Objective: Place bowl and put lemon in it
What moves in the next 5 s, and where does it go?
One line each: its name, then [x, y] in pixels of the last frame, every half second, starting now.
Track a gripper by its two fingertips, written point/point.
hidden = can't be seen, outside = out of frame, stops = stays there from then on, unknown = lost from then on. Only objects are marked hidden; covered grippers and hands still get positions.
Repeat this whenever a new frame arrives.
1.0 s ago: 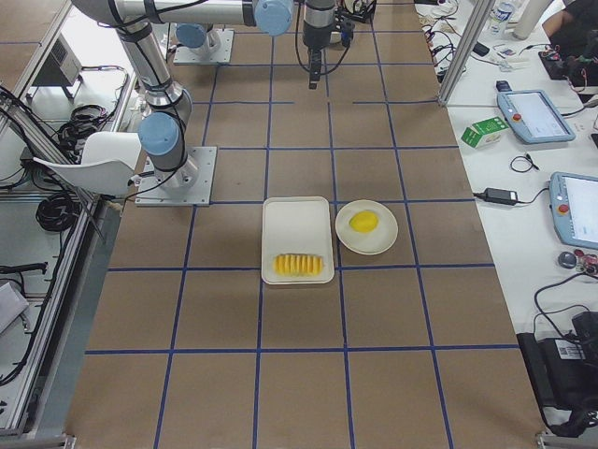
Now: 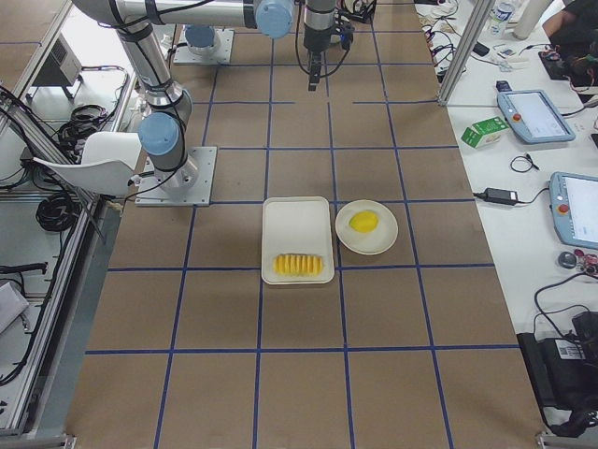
yellow lemon: [363, 222] [363, 222] [363, 222] [363, 222] [363, 222] [362, 218] [359, 203] [355, 178] [351, 138] [346, 111] [341, 95]
small white bowl: hidden hidden [334, 29] [334, 29] [333, 29] [332, 30] [333, 31] [333, 45] [331, 75] [331, 90] [333, 91]
right gripper: [312, 91]/[313, 85] [334, 137]/[334, 130] [355, 183]/[355, 174] [368, 215]/[365, 205] [370, 229]/[366, 218] [368, 227]/[365, 215] [365, 211]/[363, 200] [360, 185]/[359, 175] [353, 146]/[353, 135] [346, 119]/[348, 108] [341, 103]/[342, 93]
left gripper: outside outside [331, 22]/[331, 16] [331, 23]/[331, 18] [330, 25]/[330, 19] [330, 24]/[330, 19] [331, 25]/[331, 20] [331, 38]/[331, 33] [330, 68]/[330, 63] [330, 80]/[330, 74] [331, 74]/[331, 68]

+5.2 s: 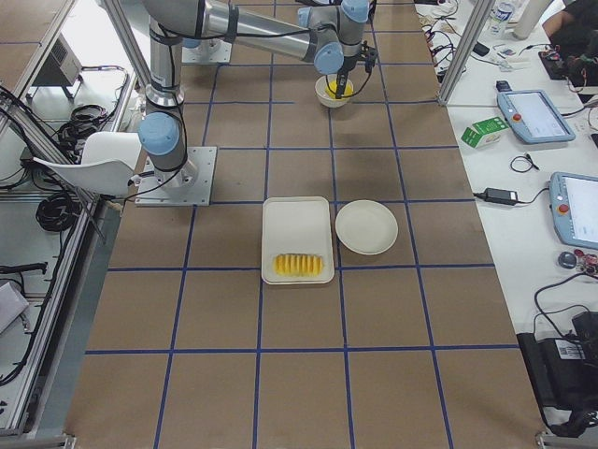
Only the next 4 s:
right gripper: [338, 97]/[340, 87] [337, 95]/[339, 85] [336, 92]/[338, 82] [336, 90]/[337, 81] [336, 89]/[337, 80] [336, 88]/[337, 80] [331, 88]/[332, 80] [321, 88]/[322, 81] [311, 88]/[312, 81]
left gripper: [331, 72]/[331, 65] [331, 70]/[331, 64] [331, 68]/[331, 62] [330, 63]/[330, 57] [330, 56]/[330, 49] [329, 48]/[329, 42] outside outside outside

